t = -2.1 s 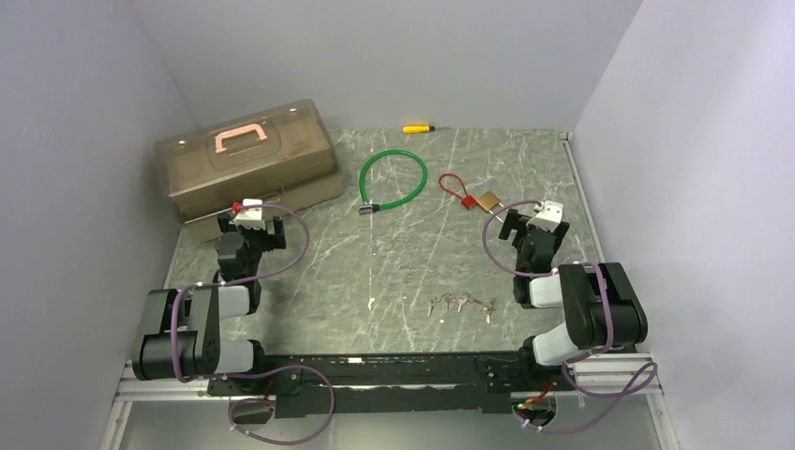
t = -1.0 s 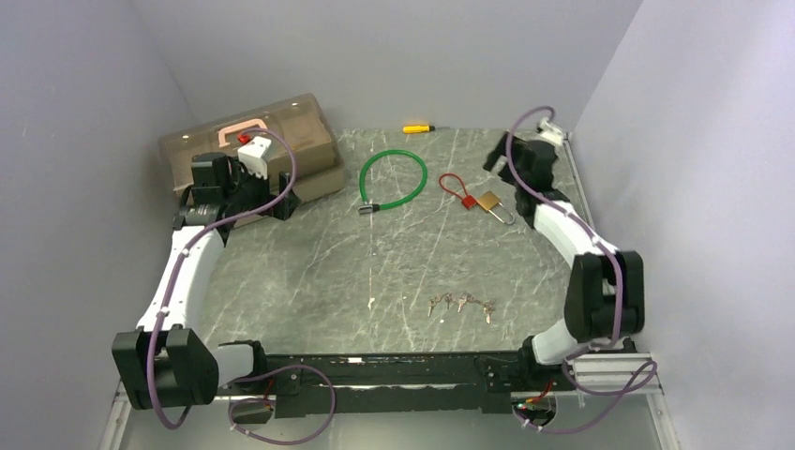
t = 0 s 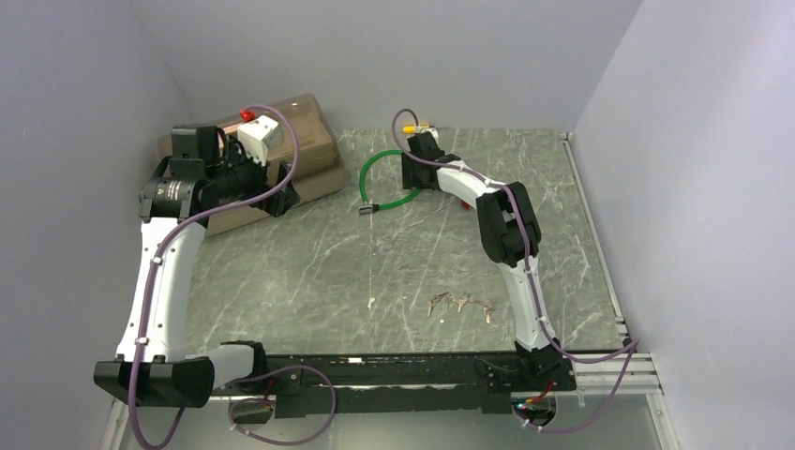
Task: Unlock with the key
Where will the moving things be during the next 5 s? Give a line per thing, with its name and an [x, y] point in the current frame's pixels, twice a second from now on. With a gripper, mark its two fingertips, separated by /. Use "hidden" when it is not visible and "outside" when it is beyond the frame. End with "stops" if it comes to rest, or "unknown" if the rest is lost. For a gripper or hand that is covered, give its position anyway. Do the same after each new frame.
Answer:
green cable lock: [393, 181] [384, 207] [375, 232] [371, 242] [371, 242] [371, 242] [371, 242] [371, 242] [352, 248] [343, 251] [343, 251]
red cable padlock: [458, 191] hidden hidden [458, 191] [458, 191] [457, 188] [449, 192] [433, 198] [395, 238] [387, 253] [386, 254]
brass padlock: hidden hidden hidden [494, 206] [494, 206] [492, 202] [478, 201] [454, 204] hidden [417, 237] [417, 237]
robot's left gripper: [268, 179]/[299, 198] [261, 185]/[294, 205] [263, 192]/[295, 212] [266, 193]/[297, 213] [268, 197]/[299, 217] [270, 200]/[300, 220] [270, 200]/[300, 220] [271, 200]/[300, 220] [271, 204]/[300, 225] [271, 209]/[300, 230] [278, 218]/[305, 241]
robot's right gripper: [409, 185]/[432, 184] [409, 215]/[420, 214] [389, 246]/[412, 241] [458, 171]/[487, 180] [466, 192]/[496, 203] [463, 194]/[492, 205] [458, 187]/[488, 197] [436, 200]/[457, 202] [393, 240]/[415, 236] [382, 253]/[414, 243] [421, 281]/[455, 275]

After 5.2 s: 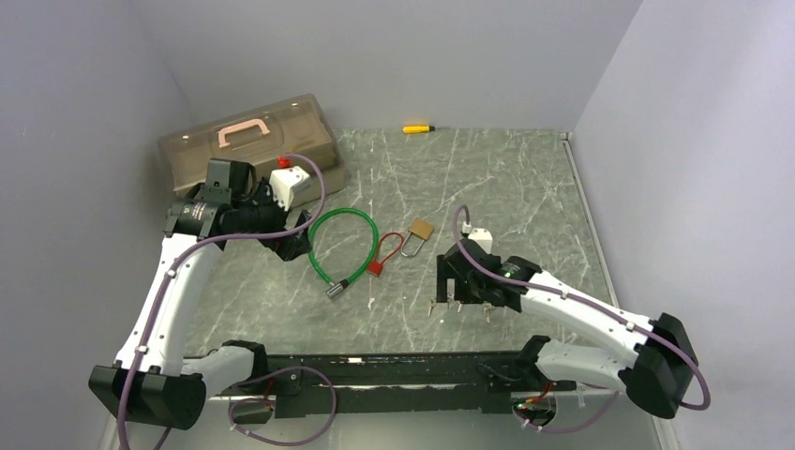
bunch of silver keys: [450, 303] [450, 303] [447, 303] [434, 302] [427, 299] [421, 296] stops
small keys on a ring: [487, 310] [487, 310] [480, 307] [441, 302] [434, 299] [430, 296] [429, 296] [427, 290] [403, 274] [378, 262] [370, 259]
robot's left gripper: [286, 224]/[310, 248] [288, 224]/[312, 249] [284, 224]/[309, 249] [279, 225]/[304, 251] [276, 224]/[302, 250] [276, 224]/[302, 250] [276, 225]/[302, 251] [277, 225]/[303, 251] [309, 223]/[328, 250] [340, 226]/[351, 254] [356, 236]/[357, 250]
robot's right gripper: [440, 293]/[477, 293] [465, 294]/[501, 306] [463, 298]/[485, 305] [426, 293]/[441, 295] [415, 274]/[434, 275] [435, 302]/[455, 303] [433, 300]/[438, 299] [434, 292]/[435, 292] [417, 283]/[418, 283] [379, 257]/[379, 256] [363, 255]/[364, 254]

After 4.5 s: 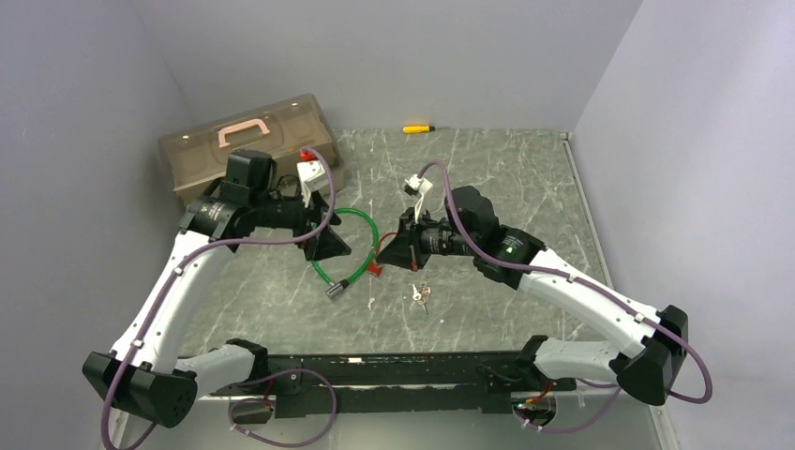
small keys on a ring: [376, 262] [370, 258] [364, 254] [364, 252] [362, 252] [360, 251] [359, 249] [358, 249] [358, 251] [375, 239] [400, 253]
robot's left gripper: [341, 223]/[351, 250] [357, 237]/[358, 251] [362, 238]/[362, 244] [363, 242]/[363, 242] [361, 243]/[361, 243] [357, 239]/[357, 239] [352, 239]/[352, 239] [354, 237]/[354, 237] [354, 235]/[354, 235] [350, 210]/[357, 245] [318, 259]/[323, 295]
robot's right gripper: [377, 257]/[378, 256] [363, 254]/[363, 253] [363, 251]/[364, 250] [364, 247]/[364, 246] [362, 252]/[367, 240] [383, 259]/[392, 231] [372, 250]/[373, 229] [363, 245]/[363, 236] [356, 243]/[356, 242] [372, 231]/[372, 231] [403, 246]/[403, 246]

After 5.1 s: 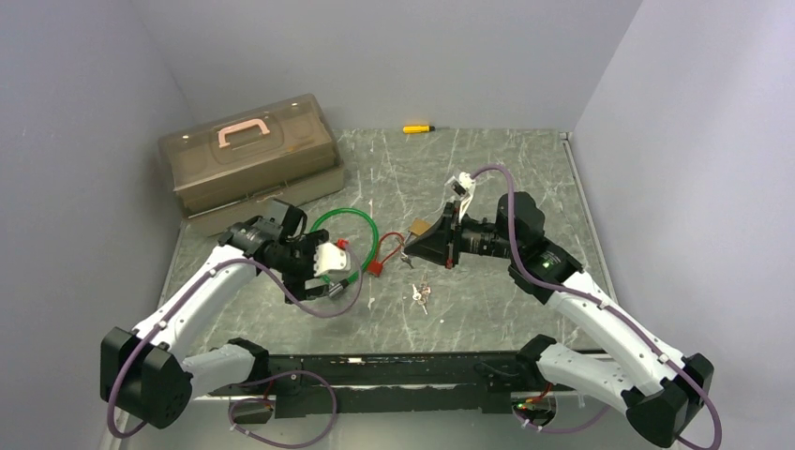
green cable lock: [343, 251] [343, 251] [342, 247] [310, 259] [308, 264] [307, 267] [307, 266] [306, 268] [308, 270] [315, 269] [323, 269]
small keys on a ring: [406, 257] [410, 256] [414, 254] [414, 254] [414, 255] [418, 254] [425, 249] [429, 244] [423, 249] [407, 262] [392, 279]
robot's left gripper: [315, 261]/[315, 298] [324, 252]/[311, 283] [323, 264]/[321, 273] [321, 287]/[324, 295] [331, 256]/[340, 283] [345, 240]/[327, 271] [355, 248]/[334, 266] [353, 262]/[338, 273] [344, 266]/[344, 266] [348, 222]/[348, 222] [339, 244]/[339, 244]
robot's right gripper: [405, 248]/[405, 247] [410, 246]/[410, 245] [414, 244]/[415, 243] [414, 244]/[415, 243] [414, 247]/[415, 247] [418, 244]/[418, 243] [426, 237]/[427, 237] [431, 231]/[432, 230] [430, 231]/[430, 230] [398, 256]/[398, 256] [387, 267]/[387, 266]

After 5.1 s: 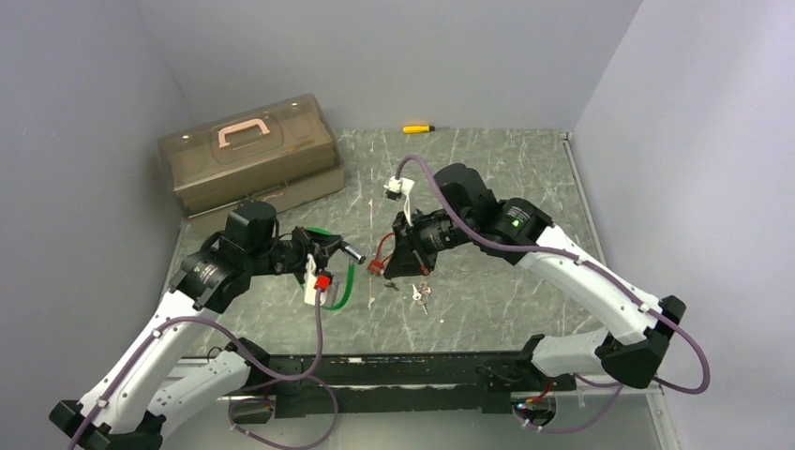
robot's right gripper: [385, 273]/[385, 272] [380, 278]/[381, 277] [379, 275]/[379, 275] [377, 275]/[377, 275] [375, 278]/[375, 277] [374, 278]/[374, 278] [376, 274]/[376, 274] [374, 277]/[375, 276] [373, 273]/[374, 273] [372, 269]/[373, 268] [360, 273]/[374, 251]

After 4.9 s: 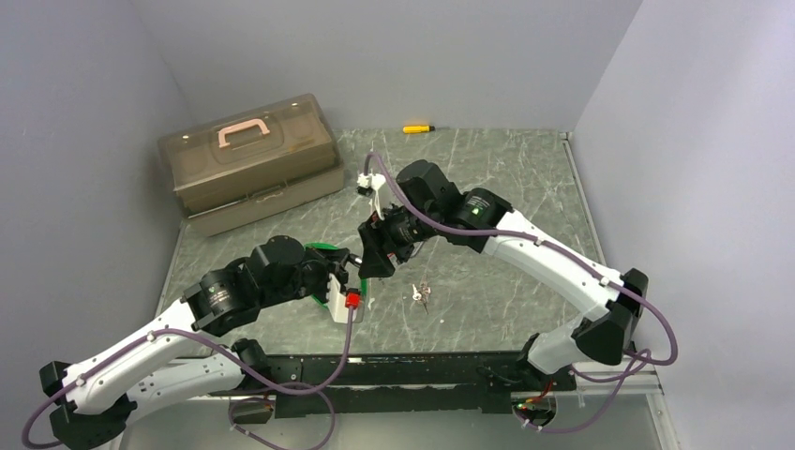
green cable lock: [333, 277] [335, 279] [336, 281] [336, 286] [336, 292] [335, 295] [336, 297] [337, 301] [339, 298] [339, 298] [331, 279]
small keys on a ring: hidden hidden [382, 277] [383, 279] [384, 281] [386, 283] [386, 282] [380, 273] [388, 267] [388, 268] [384, 255]
robot's left gripper: [348, 254]/[348, 254] [349, 253]/[349, 253] [348, 250]/[348, 252] [337, 231]/[343, 273] [351, 263]/[348, 287] [351, 262]/[347, 292] [350, 276]/[350, 278] [350, 278]/[350, 279] [351, 274]/[351, 275] stops
robot's right gripper: [360, 275]/[373, 256] [360, 272]/[372, 252] [365, 264]/[367, 261] [370, 269]/[373, 263] [366, 277]/[369, 271] [366, 278]/[368, 271] [364, 280]/[366, 273] [372, 272]/[378, 253] [389, 270]/[394, 257] [389, 264]/[389, 263] [383, 262]/[384, 261]

